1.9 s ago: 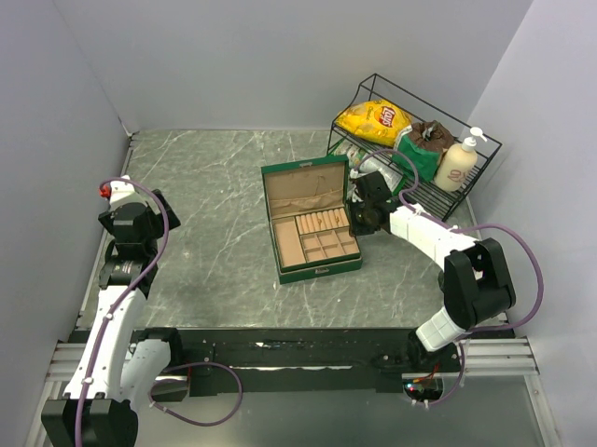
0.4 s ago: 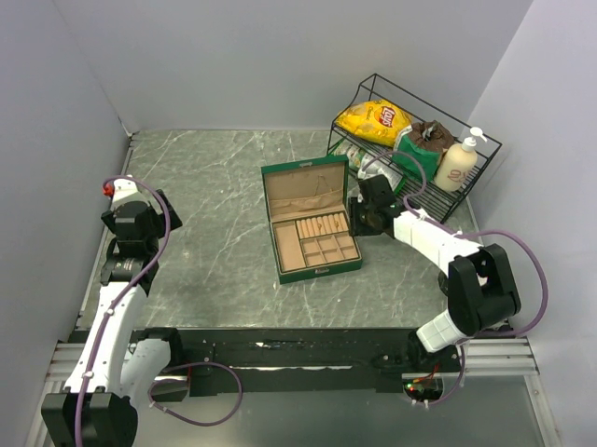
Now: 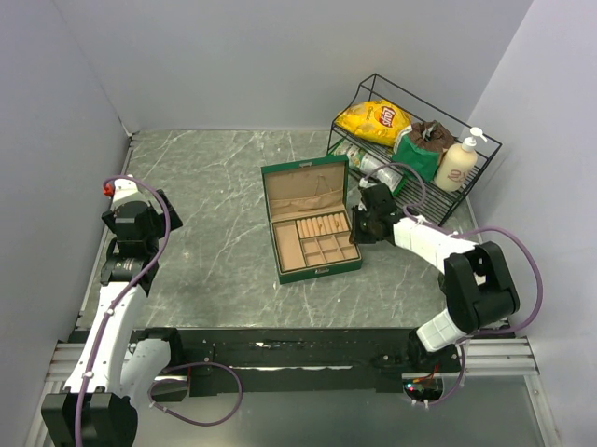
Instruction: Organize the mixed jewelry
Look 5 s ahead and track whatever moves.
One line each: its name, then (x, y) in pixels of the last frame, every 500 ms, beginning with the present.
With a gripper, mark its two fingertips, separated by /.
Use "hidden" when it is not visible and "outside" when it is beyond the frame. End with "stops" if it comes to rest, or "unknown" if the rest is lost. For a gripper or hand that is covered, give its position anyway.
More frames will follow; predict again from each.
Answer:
green jewelry box: (311, 220) (292, 224) (279, 234) (279, 234) (279, 234) (279, 234) (279, 234) (279, 234) (279, 234) (279, 234) (280, 239)
robot's left gripper: (136, 223)/(169, 210) (137, 223)/(169, 209) (137, 223)/(169, 209) (140, 221)/(171, 206) (146, 216)/(178, 203) (148, 219)/(180, 207) (148, 219)/(180, 207) (150, 220)/(182, 208) (155, 219)/(187, 209) stops
robot's right gripper: (350, 240)/(353, 240) (333, 247)/(336, 247) (321, 255)/(326, 254) (316, 251)/(337, 251) (327, 210)/(353, 213) (312, 175)/(337, 180) (300, 161)/(323, 167) (299, 168)/(321, 172) (298, 168)/(320, 173) (298, 170)/(315, 174) (301, 174)/(317, 178)

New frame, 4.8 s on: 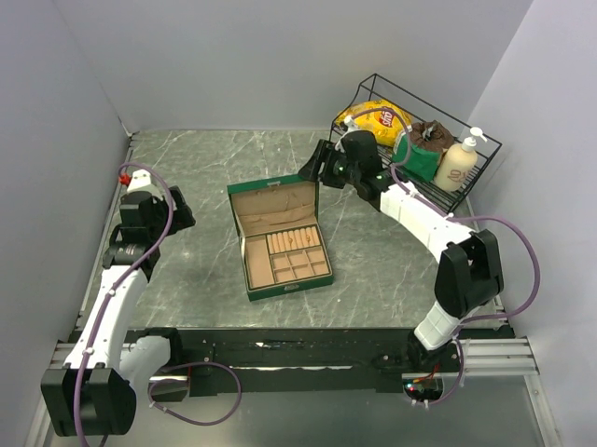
green jewelry box: (280, 237) (281, 243) (282, 249) (284, 251) (284, 251) (284, 251) (284, 251) (284, 251) (284, 251) (285, 250) (287, 247)
robot's left gripper: (158, 219)/(189, 210) (167, 209)/(196, 198) (211, 219)/(231, 206) (235, 240)/(253, 225) (231, 240)/(250, 225) (221, 245)/(245, 232) (225, 254)/(249, 243) (231, 265)/(255, 255) (239, 262)/(258, 255) (242, 260)/(259, 255) (246, 256)/(262, 251)
robot's right gripper: (301, 173)/(317, 177) (304, 180)/(320, 183) (310, 200)/(324, 204) (311, 227)/(326, 232) (316, 242)/(331, 247) (315, 245)/(338, 248) (314, 248)/(337, 251) (314, 249)/(337, 253) (315, 250)/(335, 253) (316, 250)/(334, 253) (320, 246)/(333, 249)

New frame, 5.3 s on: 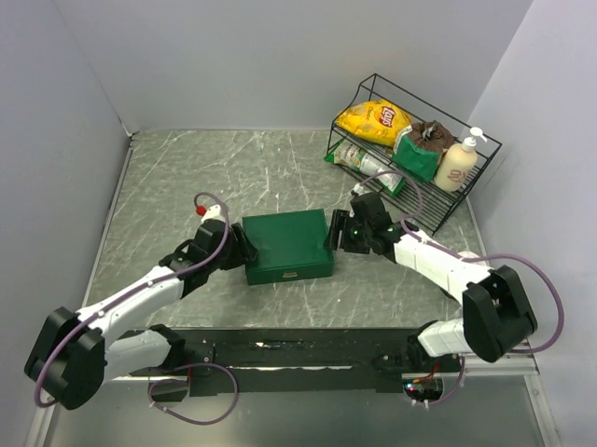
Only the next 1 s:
robot's left gripper: (240, 255)/(255, 250) (211, 255)/(241, 247) (181, 228)/(210, 214)
robot's right gripper: (326, 244)/(346, 247) (349, 237)/(377, 243) (375, 224)/(404, 233)

